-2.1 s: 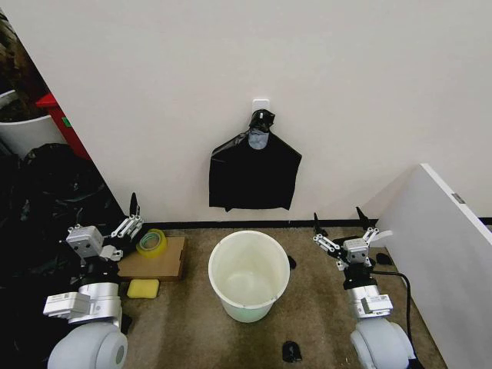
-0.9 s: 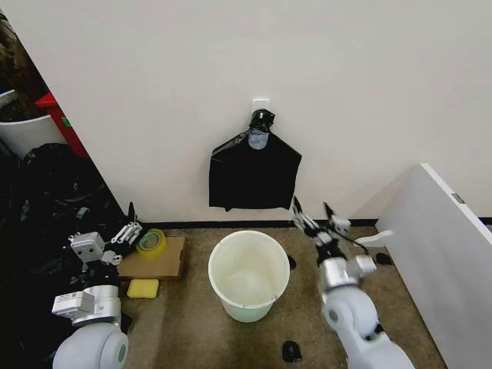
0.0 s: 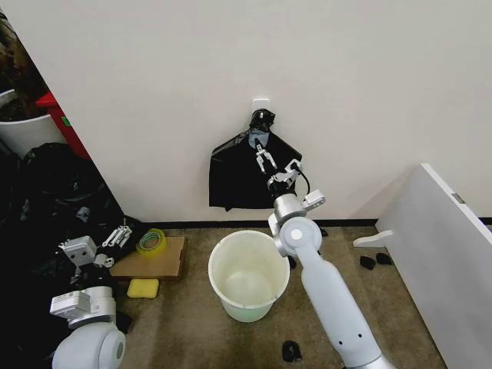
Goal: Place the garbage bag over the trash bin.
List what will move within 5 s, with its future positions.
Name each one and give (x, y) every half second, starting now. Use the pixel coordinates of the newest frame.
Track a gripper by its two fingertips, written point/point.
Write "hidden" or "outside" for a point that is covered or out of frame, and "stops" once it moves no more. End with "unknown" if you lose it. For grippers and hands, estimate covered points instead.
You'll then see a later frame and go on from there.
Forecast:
black garbage bag: (254, 169) (254, 169) (254, 169) (254, 170) (253, 179) (251, 192) (254, 197) (249, 196) (255, 192) stops
robot's right gripper: (267, 157)/(257, 140) (262, 143)/(257, 136) (261, 139)/(261, 139) (256, 177)/(256, 177) (253, 233)/(253, 233) (245, 272)/(245, 273) (245, 282)/(245, 282) (258, 251)/(253, 256) (290, 229)/(269, 241) (284, 204)/(266, 223) (280, 209)/(272, 220)

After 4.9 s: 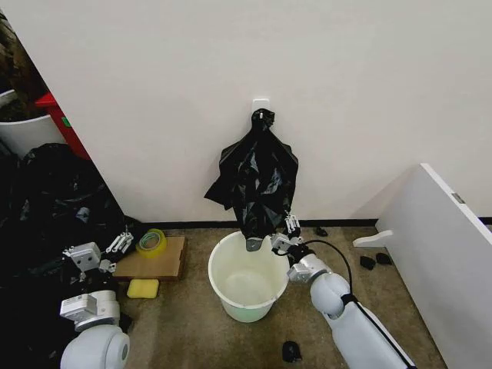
black garbage bag: (254, 193) (257, 192) (256, 190) (256, 188) (256, 188) (254, 188) (253, 188) (247, 194) (242, 201) (242, 212) (248, 230)
robot's left gripper: (79, 228)/(119, 218) (79, 227)/(120, 217) (124, 195)/(162, 198) (193, 179)/(217, 201) (226, 189)/(243, 212) (226, 194)/(234, 202) (224, 193)/(224, 193) (175, 200)/(175, 200) (170, 195)/(170, 195) (182, 204)/(182, 204) (218, 232)/(218, 232)
robot's right gripper: (278, 209)/(268, 222) (285, 211)/(283, 214) (274, 200)/(274, 200) (255, 198)/(255, 198) (256, 196)/(256, 196) (254, 197)/(254, 197) (254, 198)/(253, 198) (266, 230)/(266, 230) (259, 232)/(259, 233) (263, 220)/(263, 220) (269, 220)/(269, 220)

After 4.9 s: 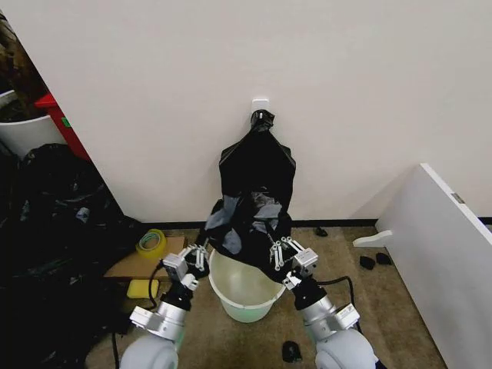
black garbage bag: (249, 229) (245, 233) (248, 237) (251, 242) (251, 248) (250, 255) (249, 252) (249, 250) (249, 252) (250, 254) (249, 268)
robot's left gripper: (208, 228)/(208, 228) (232, 237)/(232, 237) (233, 241)/(233, 241) (249, 258)/(249, 258) (227, 248)/(227, 248) (215, 248)/(216, 248) (234, 253)/(234, 253) (234, 258)/(234, 258) (229, 260)/(229, 260) (214, 252)/(214, 252) (210, 286)/(211, 286)
robot's right gripper: (266, 221)/(266, 221) (271, 219)/(271, 219) (275, 222)/(275, 222) (270, 228)/(269, 228) (267, 235)/(267, 235) (274, 247)/(274, 247) (270, 243)/(270, 243) (257, 248)/(257, 248) (274, 251)/(274, 251) (281, 267)/(280, 267) (292, 301)/(292, 301)

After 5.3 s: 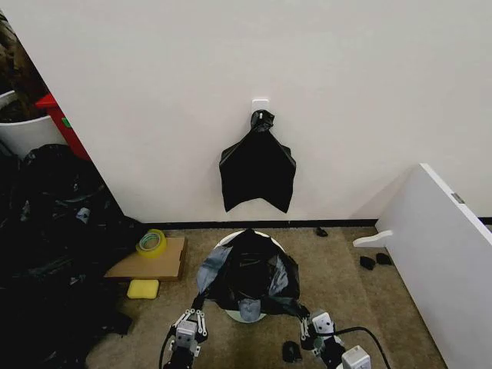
black garbage bag: (249, 277) (250, 282) (251, 287) (250, 287) (248, 287) stops
robot's left gripper: (200, 292)/(200, 292) (202, 302)/(202, 302) (204, 307)/(204, 307) (202, 308)/(202, 308) (193, 301)/(202, 302) (169, 300)/(196, 304) (154, 276)/(190, 286) (187, 275)/(217, 293) (171, 237)/(205, 247) (136, 230)/(171, 231) (129, 236)/(164, 234)
robot's right gripper: (295, 304)/(295, 304) (299, 294)/(299, 294) (299, 302)/(299, 302) (298, 295)/(298, 295) (298, 296)/(291, 300) (300, 295)/(283, 315) (304, 281)/(289, 318) (306, 259)/(286, 290) (306, 226)/(286, 246) (264, 220)/(247, 236) (254, 228)/(244, 239)

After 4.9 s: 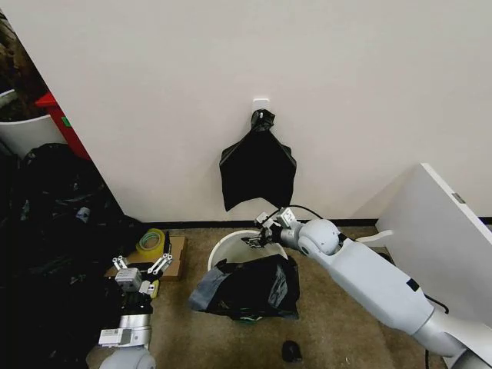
black garbage bag: (247, 288) (240, 282) (239, 275) (252, 270) (256, 270) (256, 272) (257, 272) (262, 273) (265, 273) (268, 273) (270, 272)
pale green trash bin: (249, 275) (250, 270) (258, 266) (274, 272) (280, 280) stops
robot's left gripper: (131, 235)/(167, 234) (125, 237)/(161, 233) (115, 236)/(151, 230) (112, 237)/(150, 230) (118, 238)/(156, 232) (119, 241)/(156, 234) (118, 243)/(155, 236) (147, 242)/(178, 238) (204, 248)/(229, 250) (231, 256)/(256, 262) (238, 257)/(258, 262)
robot's right gripper: (254, 226)/(242, 238) (257, 240)/(254, 242) (288, 251)/(288, 251) (313, 279)/(312, 279) (324, 271)/(312, 265) (292, 253)/(261, 254) (282, 265)/(264, 266) (289, 266)/(289, 266) (292, 265)/(292, 265) (300, 262)/(300, 262) (298, 266)/(297, 266)

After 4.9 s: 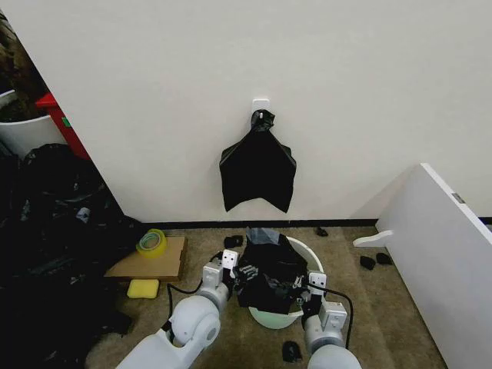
black garbage bag: (271, 272) (268, 270) (264, 268) (259, 259) (256, 241) (247, 238) (238, 235) (235, 226) (244, 230) (250, 232) (258, 240)
pale green trash bin: (281, 281) (276, 283) (270, 284) (251, 288) (242, 259) (238, 246) (234, 234) (230, 225) (238, 229) (246, 231) (255, 238)
robot's left gripper: (234, 255)/(257, 261) (244, 263)/(259, 268) (237, 265)/(238, 265) (222, 254)/(222, 255) (212, 226)/(212, 226) (205, 208)/(205, 208) (195, 205)/(196, 205) (192, 206)/(193, 206) (199, 210)/(199, 210) (209, 211)/(209, 211) (219, 217)/(219, 217)
robot's right gripper: (298, 265)/(298, 265) (296, 266)/(296, 266) (294, 261)/(294, 261) (298, 242)/(297, 241) (311, 253)/(311, 253) (288, 270)/(288, 270) (287, 262)/(272, 272) (324, 262)/(296, 260) (298, 248)/(268, 265) (276, 258)/(253, 275) (268, 259)/(253, 275)

